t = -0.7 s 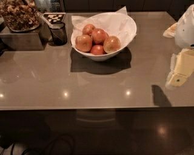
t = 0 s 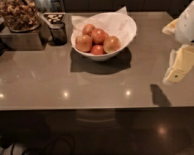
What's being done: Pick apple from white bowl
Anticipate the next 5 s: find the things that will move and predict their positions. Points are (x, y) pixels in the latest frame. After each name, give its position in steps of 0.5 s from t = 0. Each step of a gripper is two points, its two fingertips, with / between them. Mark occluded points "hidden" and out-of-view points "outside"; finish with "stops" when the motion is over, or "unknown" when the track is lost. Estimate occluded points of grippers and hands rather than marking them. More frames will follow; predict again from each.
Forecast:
robot gripper with yellow fingers: (166, 82)/(163, 31) (161, 75)/(162, 26) (153, 70)/(161, 24) (145, 64)/(158, 23) (137, 58)/(154, 21) (132, 58)/(149, 21) (128, 56)/(142, 24) (126, 53)/(136, 28) (120, 49)/(127, 28) (111, 43)/(118, 24) (109, 42)/(115, 24)

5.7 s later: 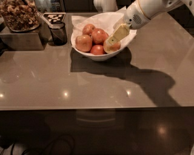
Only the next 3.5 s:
red-yellow apple: (112, 45) (112, 45) (112, 45) (112, 45) (112, 45) (114, 43) (116, 41) (117, 38)
robot gripper with yellow fingers: (108, 44)/(114, 27) (108, 46)/(115, 31) (107, 48)/(115, 34) (107, 50)/(115, 35) (106, 51)/(115, 36) (107, 49)/(115, 36) (108, 46)/(116, 33) (109, 44)/(117, 31)

